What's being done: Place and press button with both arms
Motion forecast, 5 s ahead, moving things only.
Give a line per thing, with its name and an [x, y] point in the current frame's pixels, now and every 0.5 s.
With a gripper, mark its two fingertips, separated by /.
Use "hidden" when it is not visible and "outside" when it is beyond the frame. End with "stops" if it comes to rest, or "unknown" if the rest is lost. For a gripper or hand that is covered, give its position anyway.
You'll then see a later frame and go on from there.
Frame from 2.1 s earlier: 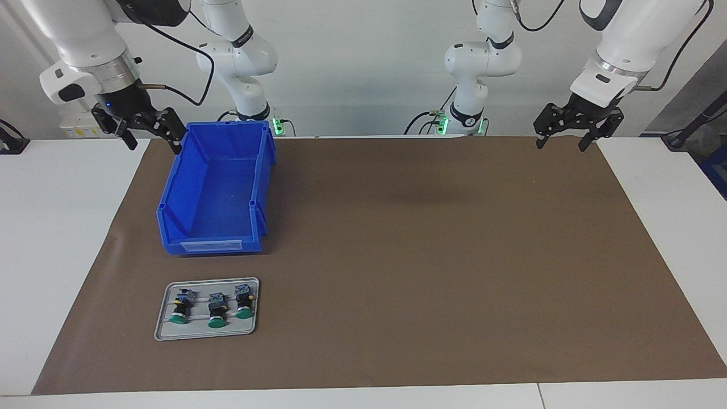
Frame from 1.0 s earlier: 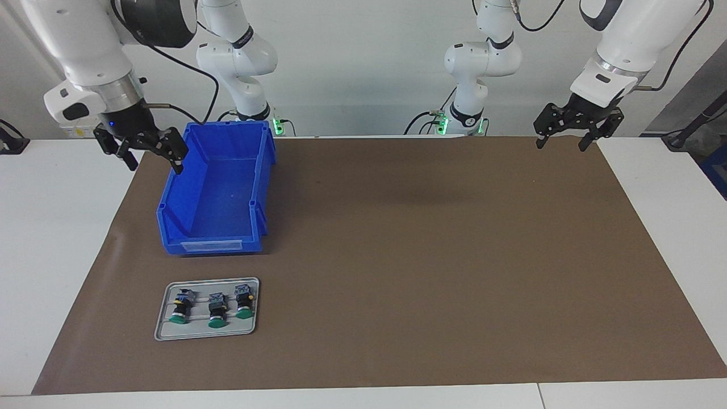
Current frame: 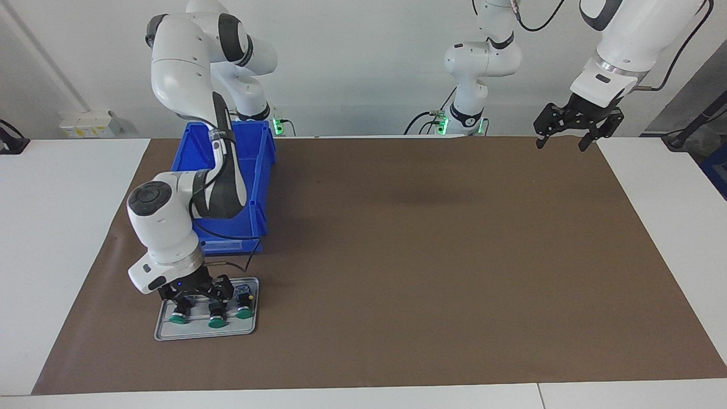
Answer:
green-capped push button: [217, 310] [217, 310] [214, 311] [208, 313] [207, 290] [280, 259] [346, 236] [389, 224] [393, 228] stops
robot's left gripper: [542, 145]/[582, 146] [542, 145]/[582, 146] [542, 145]/[582, 146] [542, 145]/[582, 146] [542, 145]/[582, 146] [542, 145]/[582, 146] [542, 145]/[582, 146] [542, 145]/[582, 146] [542, 145]/[582, 146] [538, 145]/[579, 147] [508, 147]/[547, 159]
robot's right gripper: [185, 307]/[222, 306] [194, 309]/[228, 306] [202, 310]/[223, 308] [203, 312]/[219, 310] [199, 282]/[214, 287] [286, 252]/[293, 264] [362, 221]/[365, 233] [394, 223]/[398, 233] [395, 225]/[398, 235] [382, 219]/[394, 241] [316, 213]/[336, 234]

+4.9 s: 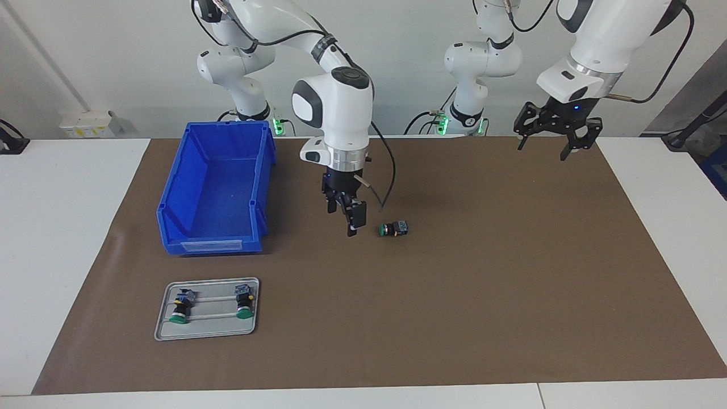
green-capped push button: [393, 229] [393, 229] [393, 229] [393, 229] [393, 229] [393, 229] [393, 229] [396, 231] [419, 229] [440, 230] [431, 227]
robot's left gripper: [522, 147]/[563, 156] [463, 154]/[493, 175] [417, 168]/[434, 193] [394, 199]/[407, 223] [383, 217]/[394, 242] [377, 222]/[387, 246] [375, 223]/[383, 242] [377, 230]/[382, 241] [400, 228]/[407, 239] [423, 227]/[430, 239] [420, 224]/[428, 236]
robot's right gripper: [332, 214]/[351, 235] [251, 212]/[279, 228] [172, 183]/[210, 192] [138, 138]/[180, 145] [142, 143]/[184, 149] [149, 144]/[189, 150] [163, 145]/[204, 150] stops

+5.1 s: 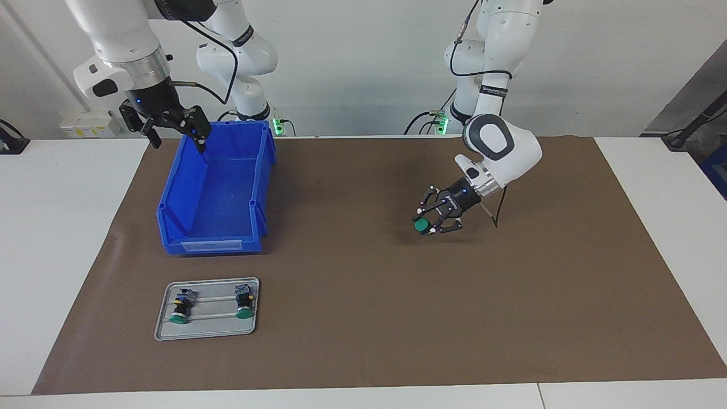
green-capped push button: [427, 226] [404, 221] stops
robot's left gripper: [415, 223]/[423, 235] [395, 214]/[402, 225] [390, 208]/[394, 215] [393, 204]/[401, 218] [389, 196]/[399, 213] [406, 194]/[415, 210] [419, 192]/[429, 207] [429, 194]/[434, 199] [420, 193]/[420, 193] [410, 203]/[410, 203] [404, 218]/[404, 218]

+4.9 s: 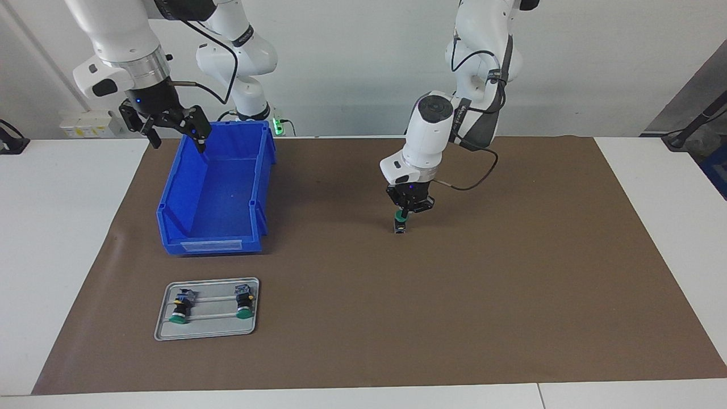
green-capped push button: [401, 222] [401, 222] [401, 222] [401, 222] [401, 222] [401, 222] [401, 222] [401, 222] [401, 223] [401, 224] [354, 211]
robot's left gripper: [404, 216]/[404, 216] [403, 219]/[403, 219] [415, 202]/[426, 206] [465, 200]/[498, 203] [517, 191]/[552, 191] [545, 159]/[584, 158] stops
robot's right gripper: [159, 145]/[201, 150] [159, 145]/[201, 150] [159, 145]/[201, 150] [159, 145]/[201, 150] [182, 149]/[224, 151] [300, 166]/[339, 166] [380, 198]/[414, 195] [388, 220]/[418, 216] [387, 223]/[413, 219] [395, 225]/[406, 224] [359, 216]/[373, 216]

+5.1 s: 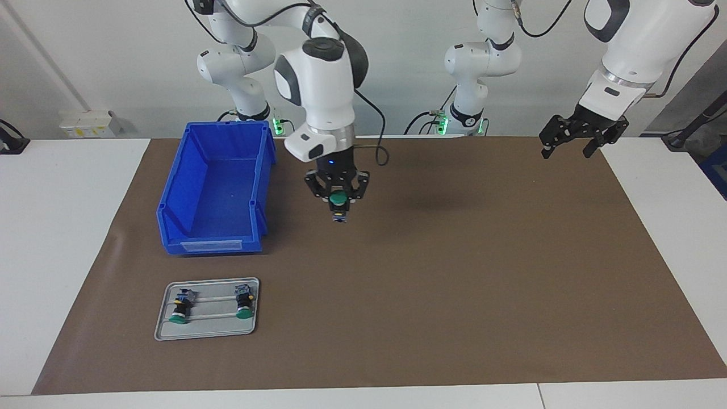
green-capped push button: [338, 207] [207, 196] [210, 204] [216, 210] [222, 215] stops
robot's right gripper: [332, 209]/[346, 210] [202, 195]/[217, 195] [207, 205]/[219, 205] [221, 215]/[232, 215] [203, 215]/[232, 214] [163, 182]/[202, 181] [158, 138]/[201, 141] [154, 148]/[196, 151] [153, 143]/[196, 146] [148, 141]/[190, 143] [148, 141]/[191, 142]

